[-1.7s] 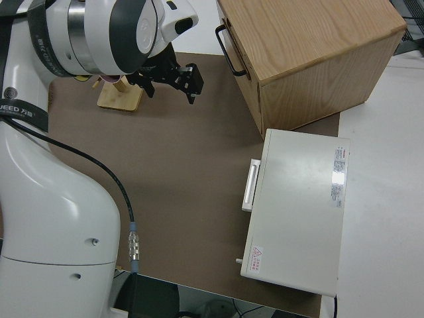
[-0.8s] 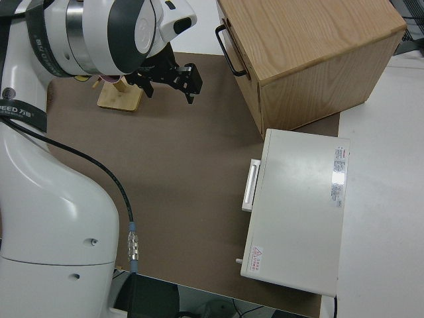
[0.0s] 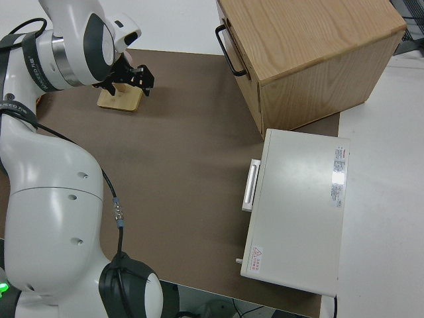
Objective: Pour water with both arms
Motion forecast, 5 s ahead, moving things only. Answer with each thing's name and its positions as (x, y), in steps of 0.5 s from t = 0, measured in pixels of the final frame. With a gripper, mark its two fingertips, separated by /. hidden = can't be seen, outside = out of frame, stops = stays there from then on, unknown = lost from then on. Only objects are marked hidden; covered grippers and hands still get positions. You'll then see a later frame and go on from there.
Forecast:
pink mug: (117, 65) (117, 65) (117, 65) hidden hidden hidden hidden (118, 63) (126, 73) (138, 89) (151, 105)
robot's right gripper: (147, 93)/(115, 93) (129, 86)/(101, 88) (130, 71)/(105, 77) (133, 65)/(109, 70) (131, 62)/(116, 66) (126, 63)/(122, 64) (127, 63)/(125, 63) (125, 64)/(124, 64) (136, 65)/(134, 66) (155, 66)/(154, 67) (164, 100)/(163, 100)

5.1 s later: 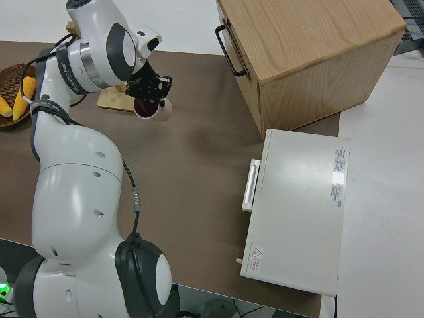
pink mug: (152, 107) (106, 130) (70, 146) (51, 150) stops
robot's left gripper: outside outside outside outside outside outside outside (10, 159)/outside (22, 169)/(11, 163) (25, 170)/(13, 164) (27, 169)/(14, 163)
robot's right gripper: (163, 105)/(162, 105) (121, 137)/(120, 137) (70, 152)/(69, 152) (55, 157)/(54, 156) (58, 156)/(51, 152) (59, 148)/(38, 134) (78, 128)/(54, 114) (148, 110)/(119, 105) (191, 106)/(156, 102) (195, 103)/(158, 99) (194, 103)/(158, 99)

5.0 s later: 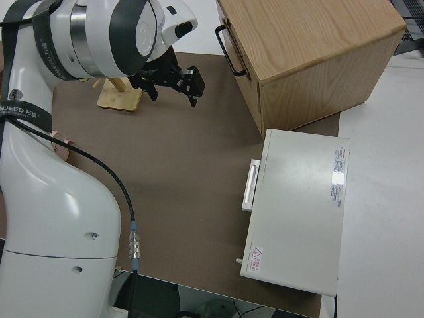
robot's left gripper: (27, 169)/(14, 163) (24, 170)/(12, 163) (22, 171)/(9, 165) (21, 170)/(8, 164) (19, 171)/(6, 164) (18, 172)/(6, 166) (18, 163)/(6, 157) (19, 164)/(7, 159) outside outside outside

